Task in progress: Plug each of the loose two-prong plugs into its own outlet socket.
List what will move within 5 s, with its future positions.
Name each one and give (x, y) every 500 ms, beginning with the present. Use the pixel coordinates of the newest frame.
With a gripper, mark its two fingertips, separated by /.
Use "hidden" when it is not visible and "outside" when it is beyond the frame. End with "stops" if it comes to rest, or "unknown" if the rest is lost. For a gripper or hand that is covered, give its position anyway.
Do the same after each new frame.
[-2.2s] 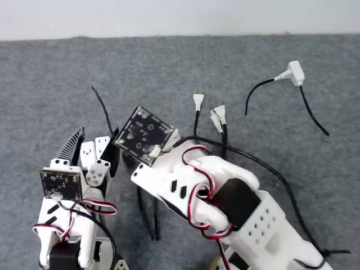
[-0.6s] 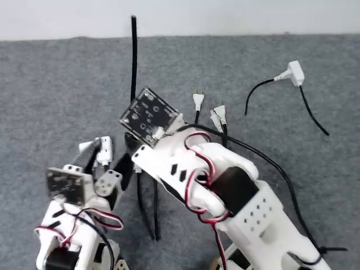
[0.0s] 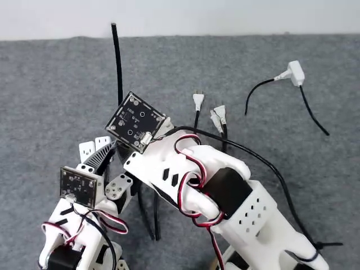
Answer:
white two-prong plug with black cord: (125, 134) (126, 136) (137, 141) (143, 145) (148, 141) (149, 138) (143, 143) (141, 144) (143, 141) stops
left gripper: (116, 141)/(145, 157) (109, 136)/(139, 151) (102, 135)/(133, 148) (98, 135)/(128, 145) (90, 131)/(121, 135) (78, 126)/(111, 125) (68, 126)/(102, 123) (64, 126)/(98, 121) stops
right gripper: (117, 141)/(129, 133) (116, 143)/(129, 135) (122, 148)/(134, 139) (126, 152)/(138, 141) (132, 149)/(145, 139) (140, 148)/(151, 138) (142, 156)/(153, 145) (143, 158)/(154, 147) stops

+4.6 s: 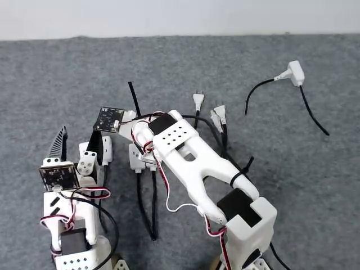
left gripper: (65, 126)/(98, 121) (65, 126)/(98, 121) (65, 126)/(98, 121) (65, 126)/(98, 121) (66, 126)/(99, 122) (64, 126)/(96, 121) (59, 127)/(92, 121) (55, 128)/(87, 120) (53, 127)/(85, 120) (45, 128)/(77, 119) (36, 129)/(68, 118)

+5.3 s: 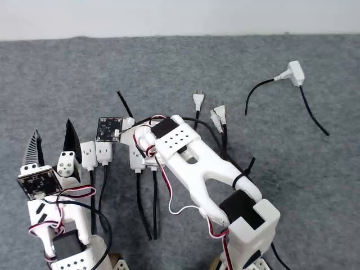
white two-prong plug with black cord: (142, 143) (148, 140) (146, 141) (145, 142) (146, 143) (146, 143) (147, 144) (148, 145) (150, 146) stops
right gripper: (146, 159)/(156, 147) (149, 157)/(160, 146) (147, 158)/(159, 147) (146, 159)/(158, 148) (147, 160)/(159, 149) (148, 161)/(160, 150) (148, 162)/(160, 151) (149, 163)/(161, 152) (150, 164)/(161, 152) stops

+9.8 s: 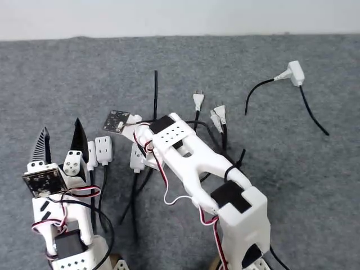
white outlet socket with black cord: (156, 156) (157, 156) (157, 157) (157, 157) (157, 155) (159, 149) (161, 141) (184, 126) (251, 103) (325, 80) (321, 86)
white two-prong plug with black cord: (155, 141) (155, 142) (156, 142) (156, 142) (149, 143) (144, 142) (143, 139) (164, 127) (232, 103) (309, 79) (309, 86)
white outlet socket with black cord: (138, 157) (138, 157) (138, 157) (138, 157) (136, 157) (135, 159) (135, 165) (134, 168) stops
left gripper: (45, 127)/(78, 117) (45, 127)/(78, 117) (45, 127)/(78, 117) (45, 127)/(78, 117) (45, 127)/(78, 117) (46, 126)/(78, 117) (47, 126)/(79, 117) (48, 126)/(80, 117) (50, 126)/(82, 117) (53, 125)/(85, 118) (53, 125)/(85, 118)
right gripper: (148, 161)/(163, 150) (155, 167)/(168, 152) (155, 167)/(169, 153) (150, 163)/(170, 153) (149, 159)/(168, 152) (151, 154)/(168, 147) (153, 146)/(169, 139) (176, 133)/(193, 125) (242, 109)/(260, 104) (316, 83)/(334, 84) (312, 85)/(331, 88)

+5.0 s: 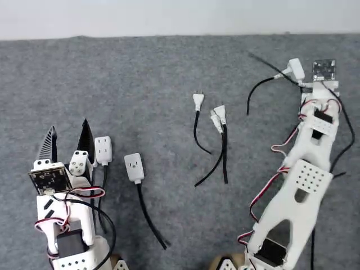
white outlet socket with black cord: (321, 86) (312, 84) (315, 84) (319, 83) stops
white two-prong plug with black cord: (309, 86) (301, 85) (305, 85) (308, 85) stops
left gripper: (53, 125)/(85, 118) (58, 126)/(90, 119) (66, 126)/(97, 121) (73, 126)/(105, 123) (76, 134)/(107, 132) (75, 147)/(105, 144) (79, 151)/(101, 150) (81, 157)/(98, 156) (81, 159)/(97, 157) (79, 155)/(96, 152) (69, 155)/(88, 150)
right gripper: (312, 85)/(331, 88) (303, 83)/(322, 87) (264, 67)/(292, 65) (226, 51)/(262, 43) (215, 83)/(245, 74) (223, 146)/(235, 142) (221, 154)/(231, 150) (219, 157)/(229, 153) (219, 157)/(229, 153) (219, 157)/(229, 153) (217, 149)/(228, 145)

